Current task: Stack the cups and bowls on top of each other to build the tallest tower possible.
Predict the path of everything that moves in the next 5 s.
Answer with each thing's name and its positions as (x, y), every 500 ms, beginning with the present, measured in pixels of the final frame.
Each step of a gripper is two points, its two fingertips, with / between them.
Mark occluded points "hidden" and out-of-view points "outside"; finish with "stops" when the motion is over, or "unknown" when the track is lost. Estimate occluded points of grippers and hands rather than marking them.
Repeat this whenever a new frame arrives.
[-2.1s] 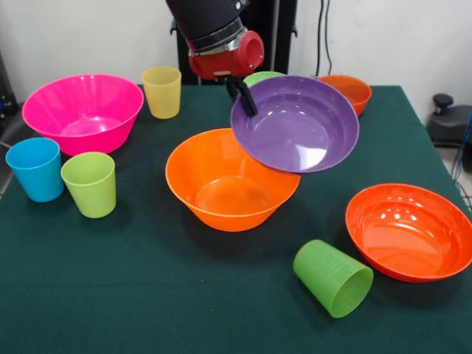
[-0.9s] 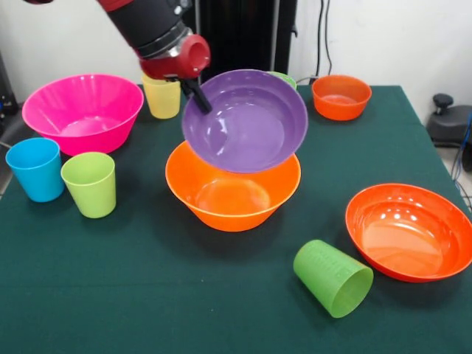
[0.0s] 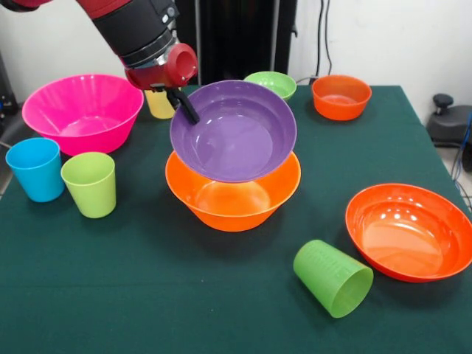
purple bowl: (233, 131) (234, 132) (232, 179) stops
gripper: (193, 122)/(193, 122) (193, 123)/(193, 123) (205, 122)/(186, 123) (207, 122)/(188, 123) (210, 123)/(190, 124) (248, 126)/(224, 128) (233, 119)/(209, 120) (292, 45)/(263, 44) outside (337, 6)/(311, 3) (370, 26)/(348, 23)

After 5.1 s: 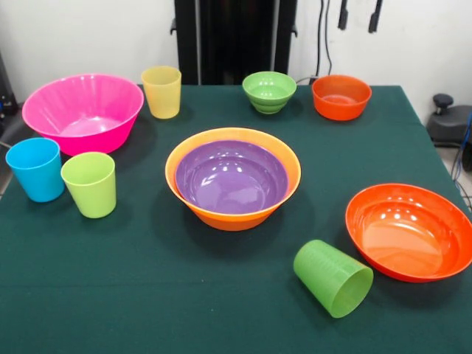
small orange bowl: (341, 97) (341, 97) (341, 97) (341, 97) (340, 95) (343, 87) (355, 88) (359, 91) stops
small green bowl: (269, 91) (269, 91) (269, 91) (269, 91) (267, 92) (259, 94) (253, 96) stops
gripper: (370, 32)/(347, 29) (351, 52)/(330, 49) (332, 65)/(313, 61) (322, 69)/(304, 64) (310, 84)/(292, 78) (310, 93)/(292, 87) (322, 91)/(304, 84) (312, 84)/(293, 77) (326, 80)/(306, 73) (355, 73)/(333, 68) (349, 83)/(327, 78)

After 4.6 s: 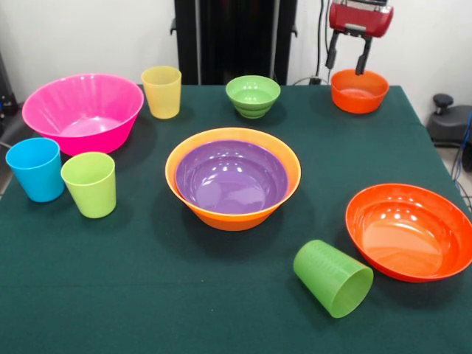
small orange bowl: (359, 91) (359, 91) (360, 90) (367, 88) (367, 88) (367, 88) (364, 86) (357, 79) (349, 74) (351, 74) (360, 76)
gripper: (356, 74)/(334, 69) (345, 91)/(324, 85) (342, 98)/(322, 94) (356, 78)/(335, 74) (362, 59)/(340, 56) (364, 64)/(344, 60) (350, 68)/(332, 63) (325, 76)/(308, 70) (317, 82)/(300, 76) (317, 81)/(299, 75) (325, 81)/(307, 76)

